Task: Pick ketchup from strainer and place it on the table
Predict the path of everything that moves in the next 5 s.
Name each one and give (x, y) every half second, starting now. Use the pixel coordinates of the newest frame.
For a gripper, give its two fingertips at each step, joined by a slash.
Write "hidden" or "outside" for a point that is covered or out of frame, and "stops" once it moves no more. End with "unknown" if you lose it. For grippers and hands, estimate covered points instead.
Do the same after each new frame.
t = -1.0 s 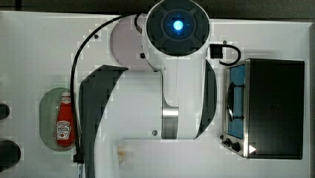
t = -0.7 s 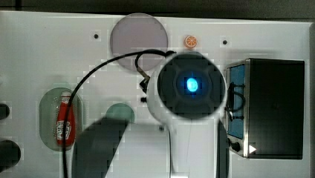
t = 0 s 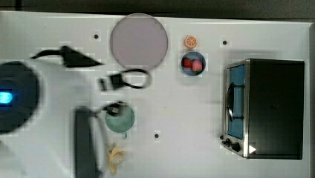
red ketchup bottle: hidden (65, 121) (65, 121) (66, 121) (66, 121) (65, 121) (60, 126) (65, 116) (70, 103) (74, 93) hidden
gripper: (112, 104)/(81, 89) (56, 123)/(26, 121) (44, 131)/(17, 132) (65, 130)/(42, 130) (72, 126)/(51, 125) (70, 125)/(55, 124) (63, 134)/(48, 131) (32, 131)/(13, 128) (35, 127)/(15, 124) (89, 91)/(70, 82) (156, 83)/(139, 71)

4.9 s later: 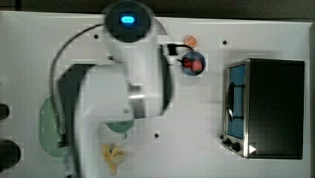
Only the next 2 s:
gripper: (144, 81)/(127, 68) (177, 92)/(162, 81) (177, 102)/(164, 92) (178, 110)/(163, 100) (179, 103)/(161, 90)

